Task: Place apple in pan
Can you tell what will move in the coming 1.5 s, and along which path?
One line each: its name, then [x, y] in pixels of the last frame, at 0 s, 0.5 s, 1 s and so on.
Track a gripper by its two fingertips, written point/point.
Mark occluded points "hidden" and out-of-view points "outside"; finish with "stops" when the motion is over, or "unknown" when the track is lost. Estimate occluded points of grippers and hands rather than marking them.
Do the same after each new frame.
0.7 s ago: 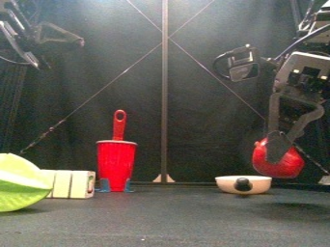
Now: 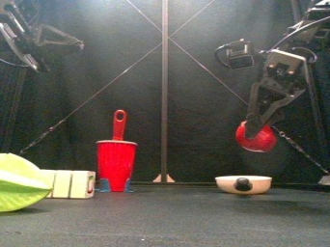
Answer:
red apple: [256, 137] [250, 149] [250, 160] [251, 173]
right gripper: [249, 138]/[258, 136] [241, 152]/[254, 149] [240, 164]/[254, 161] [238, 167]/[254, 165]

